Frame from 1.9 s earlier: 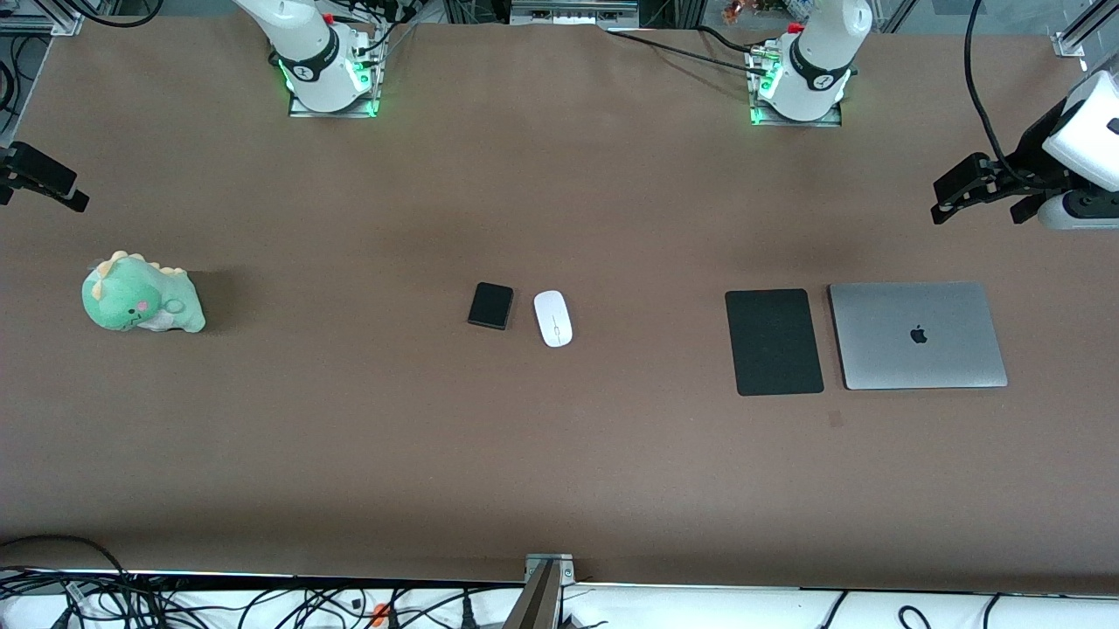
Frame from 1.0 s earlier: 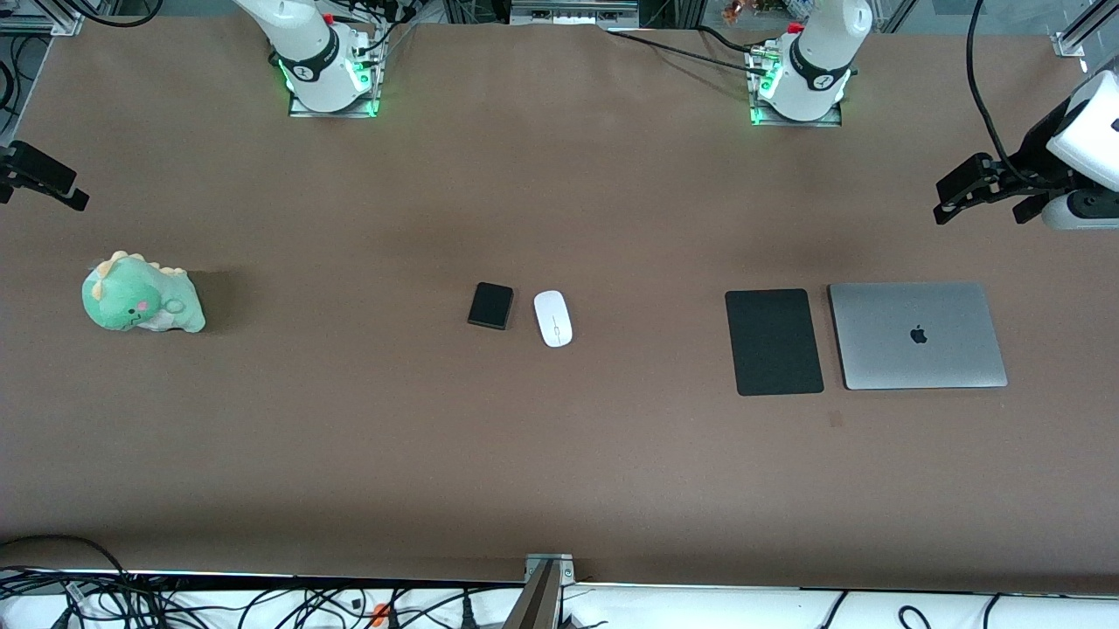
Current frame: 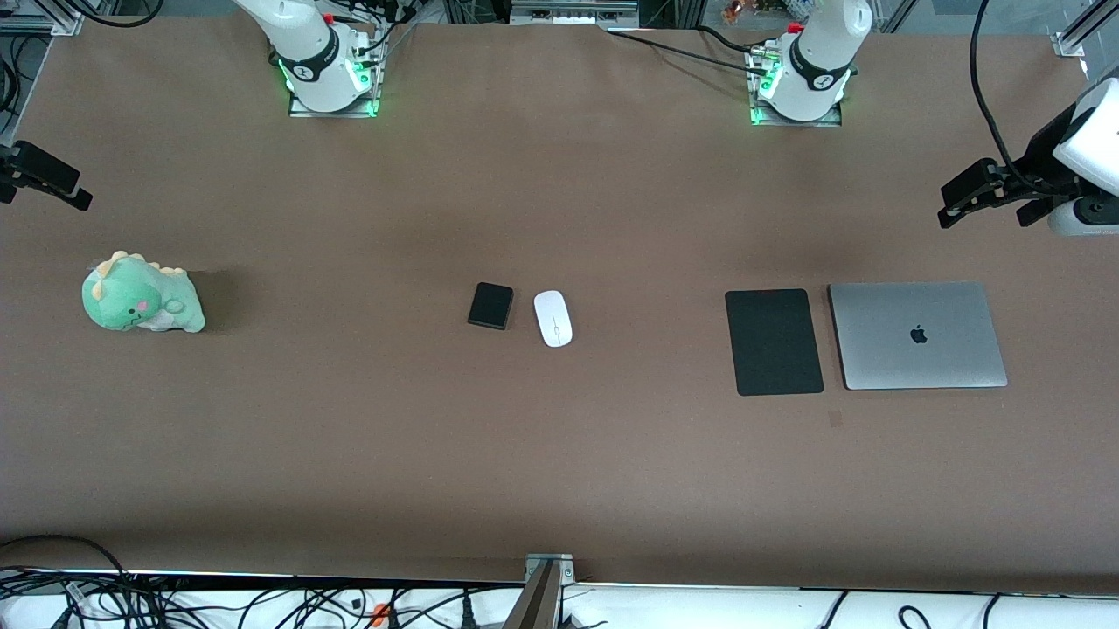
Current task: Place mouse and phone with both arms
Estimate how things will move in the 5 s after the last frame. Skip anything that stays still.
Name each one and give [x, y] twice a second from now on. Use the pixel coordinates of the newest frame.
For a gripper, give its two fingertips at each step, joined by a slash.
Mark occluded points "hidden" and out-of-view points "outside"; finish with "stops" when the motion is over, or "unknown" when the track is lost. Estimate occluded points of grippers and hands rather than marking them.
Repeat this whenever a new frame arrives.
white computer mouse: [553, 318] [553, 318] [553, 318] [553, 318] [553, 318] [553, 318] [553, 318] hidden hidden hidden [754, 340]
robot's left gripper: [944, 220]/[1016, 218] [928, 220]/[1000, 221] [870, 208]/[940, 205] [773, 223]/[837, 215] [646, 279]/[699, 268] [553, 302]/[598, 289] [525, 310]/[566, 296] [538, 318]/[566, 308] [559, 344]/[587, 335] [648, 362]/[679, 357] [741, 335]/[771, 335]
robot's right gripper: [15, 197]/[85, 204] [17, 197]/[87, 204] [18, 197]/[88, 204] [19, 197]/[89, 204] [42, 191]/[109, 196] [133, 220]/[194, 228] [198, 245]/[253, 255] [228, 250]/[283, 264] [279, 281]/[332, 294] [370, 304]/[419, 320] [428, 307]/[475, 317]

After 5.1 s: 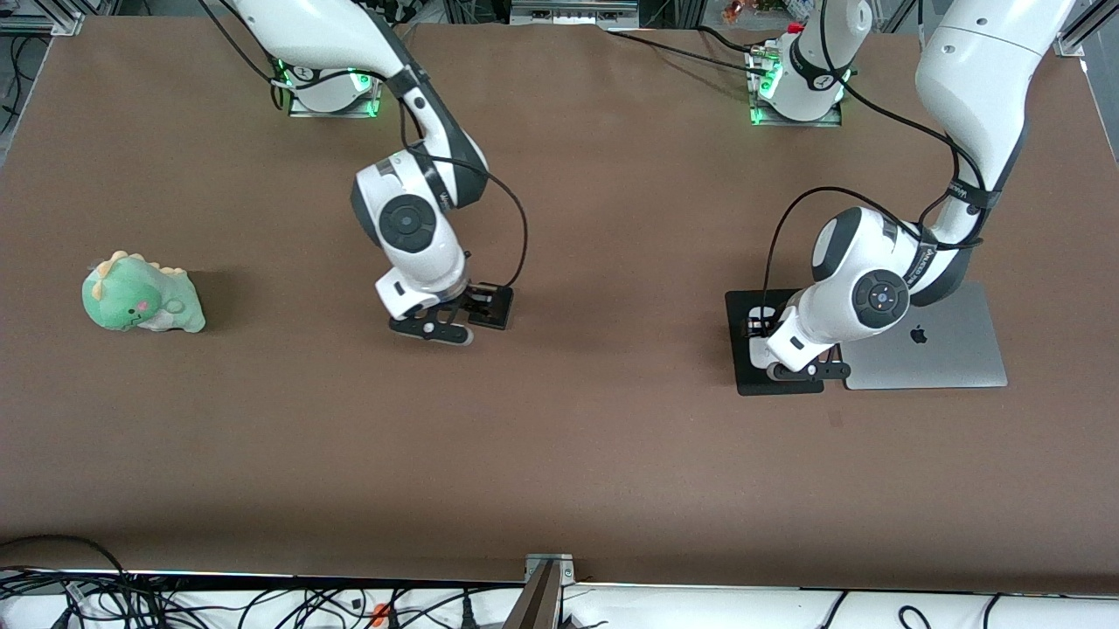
small black phone: [491, 306] [491, 306] [491, 306] [487, 308] [453, 321] [379, 331] [292, 328] [281, 323] stops
robot's left gripper: [747, 333]/[776, 332] [760, 330]/[791, 329] [776, 340]/[822, 338] [843, 302]/[903, 296] [919, 253]/[986, 248] [928, 230]/[1000, 228] [918, 228]/[991, 227] [907, 227]/[981, 226] [905, 213]/[979, 212] stops
robot's right gripper: [436, 307]/[483, 316] [467, 308]/[512, 313] [465, 311]/[509, 316] [469, 312]/[505, 316] [430, 323]/[468, 327] [359, 340]/[398, 340] [263, 335]/[301, 334] [263, 332]/[301, 330] [250, 333]/[292, 329] [244, 334]/[289, 329] [210, 322]/[259, 316]

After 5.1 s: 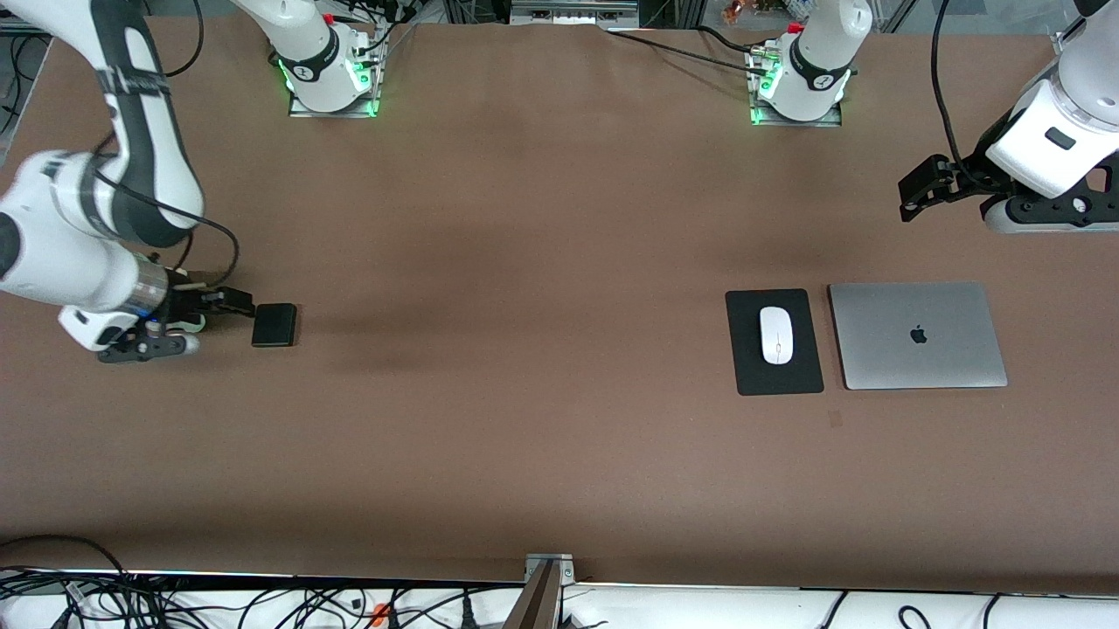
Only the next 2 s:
robot's right gripper: [201, 319]/[251, 312] [130, 254]/[188, 252] [67, 190]/[137, 192] [56, 186]/[127, 188] [52, 185]/[124, 187]

